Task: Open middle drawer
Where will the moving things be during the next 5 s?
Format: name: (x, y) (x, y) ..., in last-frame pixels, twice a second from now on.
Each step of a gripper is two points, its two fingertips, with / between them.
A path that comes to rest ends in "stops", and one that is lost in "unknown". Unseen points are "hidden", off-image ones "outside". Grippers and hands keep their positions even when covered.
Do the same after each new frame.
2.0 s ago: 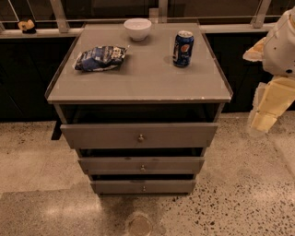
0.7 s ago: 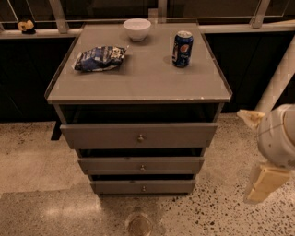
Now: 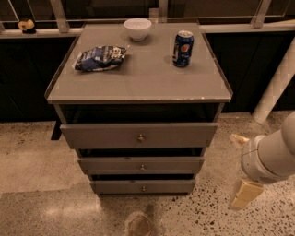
robot gripper: (231, 136)/(233, 208) (229, 142)/(228, 206) (226, 148)/(224, 205) (224, 149)/(222, 204) (224, 145)/(223, 203) (255, 127)/(252, 196) (280, 112)/(279, 189) (271, 119)/(271, 191) (255, 137)/(253, 201) (238, 156)/(236, 214) (223, 170)/(222, 220)

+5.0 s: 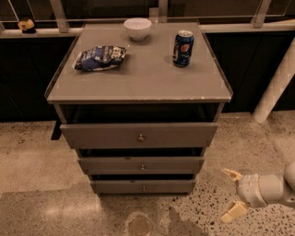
robot gripper: (223, 170)/(222, 220) (212, 174)/(212, 220) (198, 170)/(200, 213) (193, 170)/(195, 215) (188, 168)/(187, 212) (185, 166)/(182, 208) (185, 165)/(182, 208) (181, 159)/(175, 202) (177, 153)/(167, 195) (177, 153)/(166, 195) (175, 151)/(163, 193)

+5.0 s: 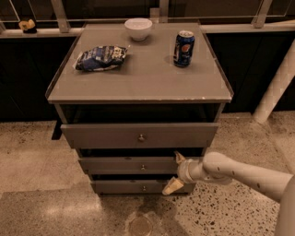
robot gripper: (175, 151)/(163, 193) (173, 149)/(159, 187) (173, 149)/(159, 183) (171, 151)/(160, 173) (169, 152)/(163, 166) (168, 153)/(163, 165) stops

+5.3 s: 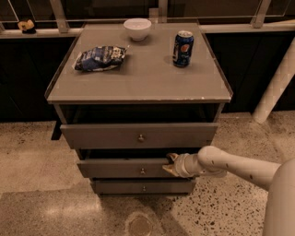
robot gripper: (167, 155)/(162, 166) (167, 155)/(162, 167) (167, 155)/(162, 167) (167, 155)/(162, 167) (167, 155)/(162, 167) (167, 155)/(162, 167) (167, 155)/(162, 167) (166, 155)/(161, 167) (166, 157)/(162, 169) (167, 158)/(163, 171) (167, 159)/(164, 173)

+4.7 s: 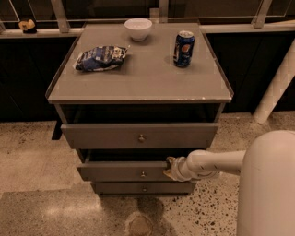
gray drawer with brass knob: (141, 166) (141, 167) (141, 167) (141, 168) (141, 169) (141, 170) (141, 171) stops
robot gripper: (167, 159)/(163, 172) (167, 160)/(164, 173) (167, 160)/(164, 174) (167, 161)/(164, 175) (167, 163)/(164, 177) (168, 165)/(164, 179) (168, 166)/(165, 181) (168, 167)/(165, 182) (169, 168)/(165, 183) stops

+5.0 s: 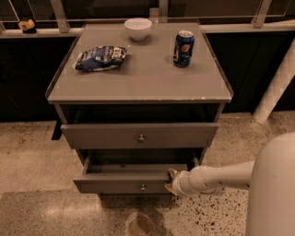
gray drawer with brass knob: (140, 173) (140, 173) (140, 174) (140, 174) (140, 176) (140, 176) (140, 177) (140, 178) stops
robot gripper: (168, 170)/(165, 185) (169, 171)/(165, 186) (169, 172)/(165, 187) (169, 173)/(165, 189) (169, 175)/(165, 190) (169, 176)/(166, 192) (169, 177)/(166, 193) (170, 180)/(167, 196) (171, 181)/(167, 197) stops

